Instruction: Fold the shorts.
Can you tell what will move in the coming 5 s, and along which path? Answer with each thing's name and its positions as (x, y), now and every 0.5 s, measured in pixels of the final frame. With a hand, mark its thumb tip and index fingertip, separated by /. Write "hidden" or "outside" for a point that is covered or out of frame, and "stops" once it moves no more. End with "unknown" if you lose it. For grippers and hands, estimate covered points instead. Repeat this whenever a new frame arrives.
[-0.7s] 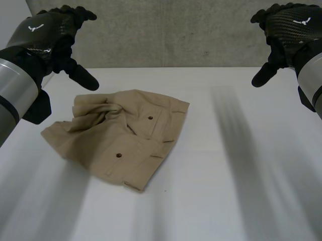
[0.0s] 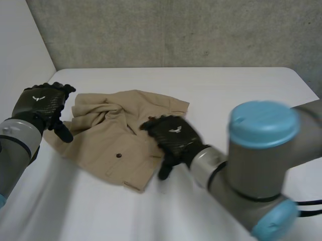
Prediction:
khaki shorts: (122, 135) (122, 134) (127, 129) (126, 124) (123, 130) (126, 135) (131, 139) (132, 141) (132, 141) (130, 109) (128, 78)
left robot hand: (69, 140)/(74, 90) (72, 144)/(76, 93) (85, 155)/(93, 108) (87, 145)/(94, 113) (100, 141)/(104, 120) (118, 152)/(121, 131) (95, 180)/(99, 136) (90, 189)/(94, 150) (92, 192)/(96, 167) outside outside
right robot hand: (162, 177)/(141, 128) (151, 178)/(140, 153) (147, 155)/(137, 133) (150, 143)/(137, 107) (161, 161)/(150, 111) (155, 171)/(152, 135) (190, 148)/(185, 128) (200, 142)/(195, 124) (201, 141)/(195, 124) (217, 92)/(210, 72) (233, 44)/(225, 20)

